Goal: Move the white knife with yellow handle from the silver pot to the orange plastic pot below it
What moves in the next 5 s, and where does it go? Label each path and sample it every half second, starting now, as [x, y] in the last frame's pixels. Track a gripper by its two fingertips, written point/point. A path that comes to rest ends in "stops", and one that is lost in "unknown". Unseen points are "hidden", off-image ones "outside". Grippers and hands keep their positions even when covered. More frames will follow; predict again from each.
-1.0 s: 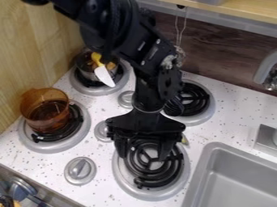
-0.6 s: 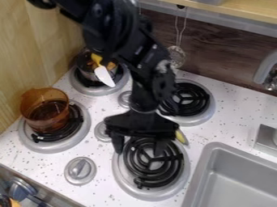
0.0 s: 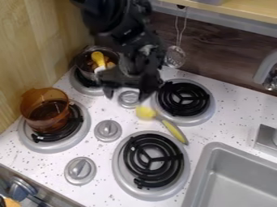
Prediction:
white knife with yellow handle: [103, 70] [103, 70] [103, 70] [103, 70] [103, 70] [103, 70] [102, 71] [99, 71] [96, 66] [94, 63] [91, 65]
black robot gripper: [109, 98]/[142, 102] [97, 74]/[129, 77] [89, 55]/[119, 60] [87, 58]/[118, 63] [84, 60]/[115, 64] [83, 63]/[113, 64] [85, 65]/[110, 64] [91, 63]/[107, 63] [92, 60]/[103, 60] [89, 58]/[100, 58] [85, 61]/[97, 61]

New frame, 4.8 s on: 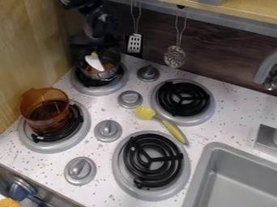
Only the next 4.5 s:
white knife with yellow handle: [94, 61] [87, 72] [72, 81] [52, 87] [54, 96] [54, 106] [47, 114] stops
black robot gripper: [89, 56]/[100, 56] [79, 68]/[92, 68] [62, 79]/[77, 79] [41, 89]/[58, 88] [44, 99]/[60, 98] [44, 107]/[62, 106] [38, 102]/[66, 102] [47, 89]/[81, 88] [73, 84]/[104, 89] [92, 91]/[121, 101]

